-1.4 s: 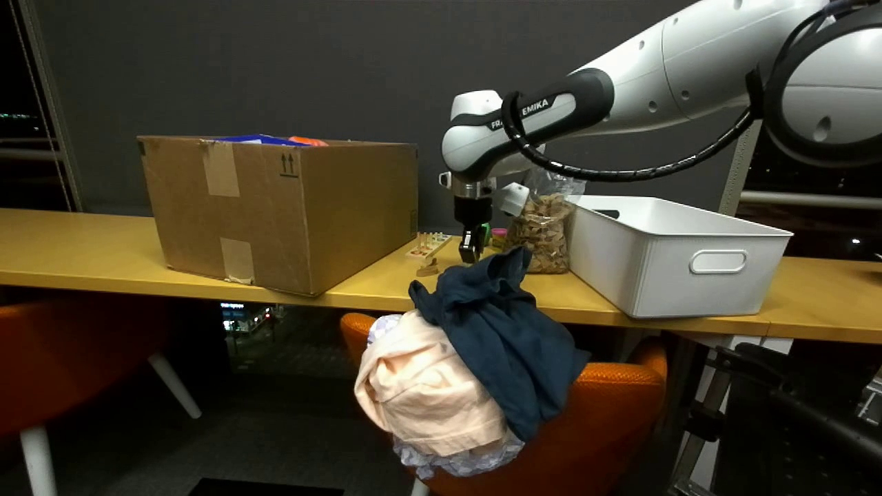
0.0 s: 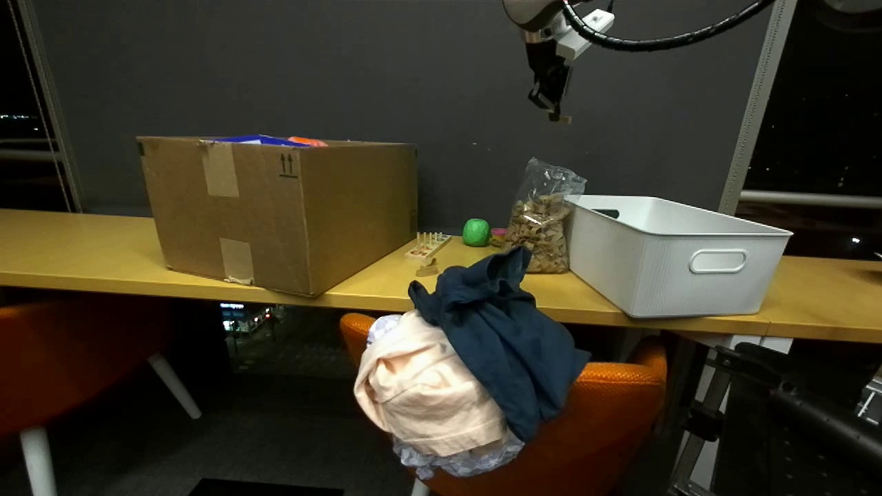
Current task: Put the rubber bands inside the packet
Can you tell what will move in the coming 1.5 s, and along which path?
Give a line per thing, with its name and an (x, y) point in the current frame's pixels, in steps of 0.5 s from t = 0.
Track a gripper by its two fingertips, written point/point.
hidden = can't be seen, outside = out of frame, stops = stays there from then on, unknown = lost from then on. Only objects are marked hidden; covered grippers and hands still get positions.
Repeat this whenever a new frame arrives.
tan rubber bands: (564, 120) (575, 130) (574, 152) (558, 187)
gripper: (558, 118)/(557, 118) (572, 127)/(571, 128) (569, 152)/(568, 152) (571, 165)/(560, 174)

